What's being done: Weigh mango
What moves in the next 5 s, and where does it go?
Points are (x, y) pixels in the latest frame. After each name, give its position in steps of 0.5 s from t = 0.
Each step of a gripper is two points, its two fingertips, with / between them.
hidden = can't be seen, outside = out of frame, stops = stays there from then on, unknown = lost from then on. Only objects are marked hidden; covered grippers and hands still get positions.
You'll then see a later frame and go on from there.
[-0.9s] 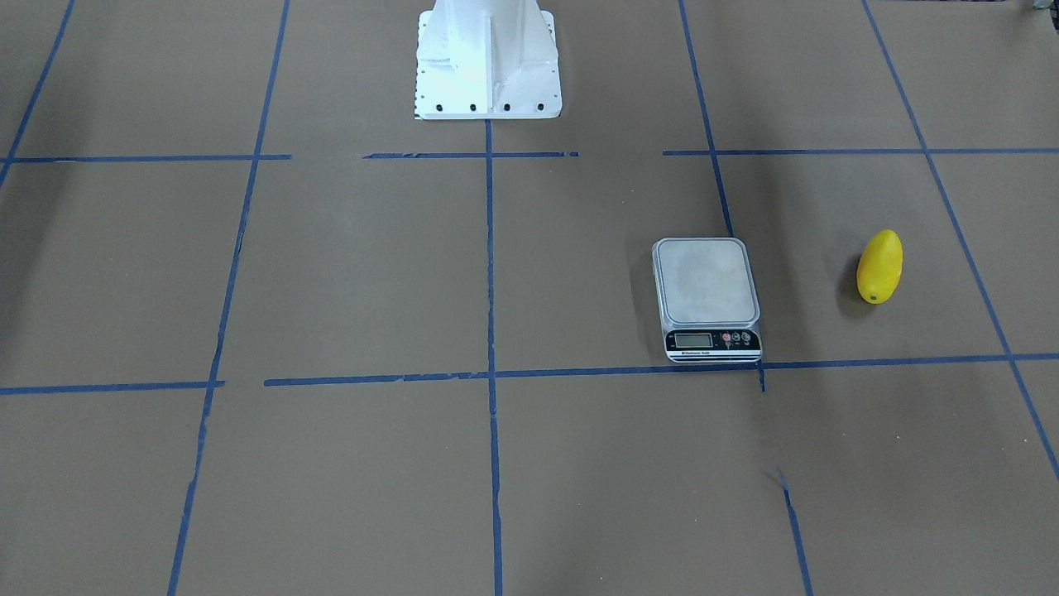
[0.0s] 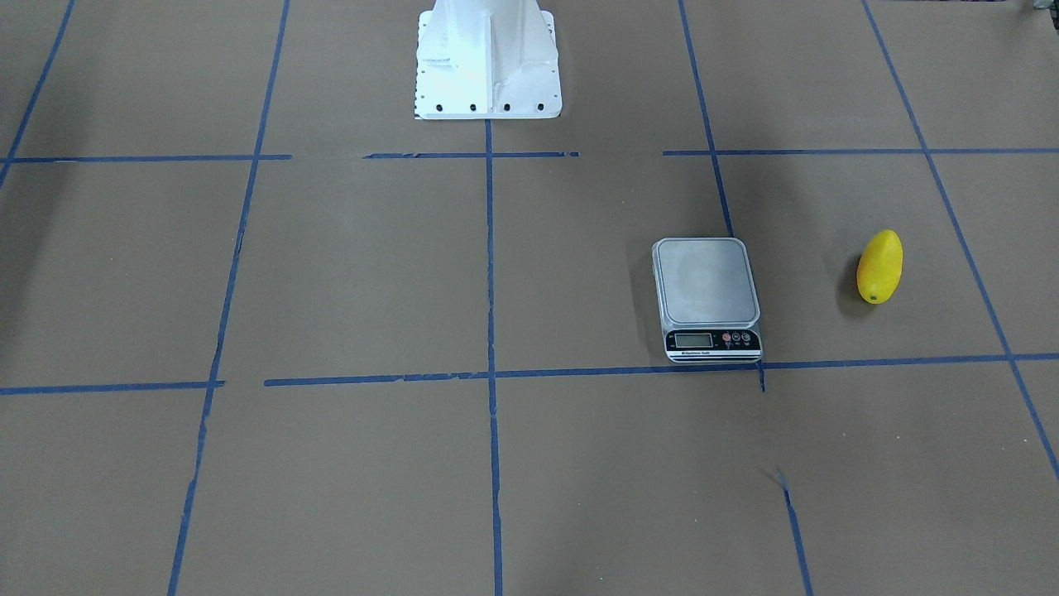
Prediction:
yellow mango: (879, 267) (879, 267) (879, 267) (879, 267) (880, 268) (883, 271) (890, 246) (880, 221) (847, 204) (815, 186) (775, 207)
black robot gripper: outside outside outside (875, 258)/(933, 268) (871, 263)/(924, 272) (863, 272)/(909, 277) (866, 246)/(913, 252) (854, 221)/(903, 227) (819, 204)/(872, 207) (784, 186)/(841, 187) (746, 209)/(801, 211)

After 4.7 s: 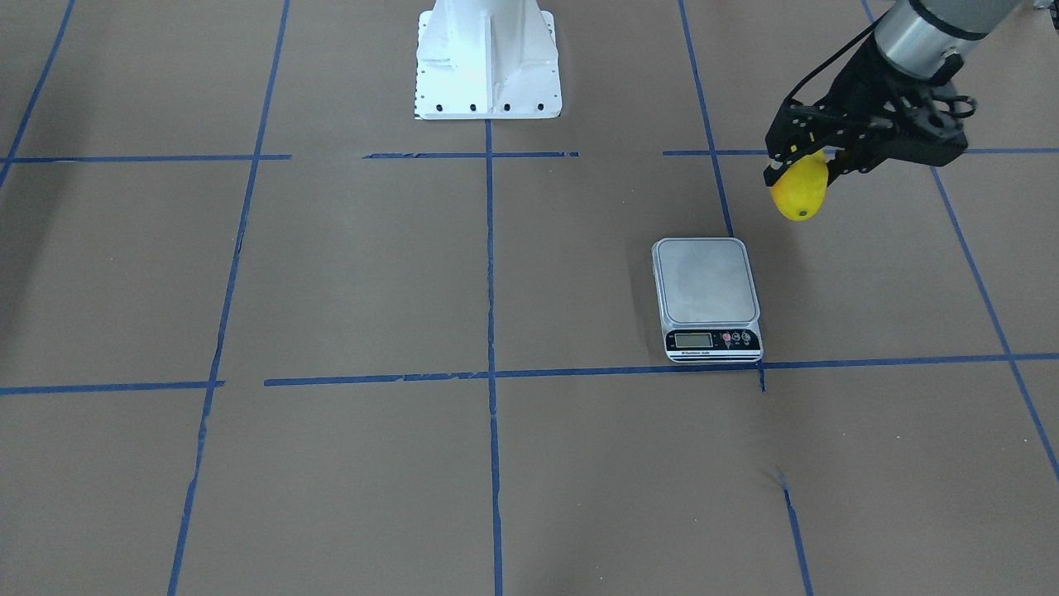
yellow mango: (801, 179) (757, 228) (722, 264) (714, 267) stops
black robot gripper: (769, 179)/(827, 179) (729, 232)/(781, 235) (697, 269)/(747, 275) (688, 267)/(744, 276) outside outside outside outside outside outside outside

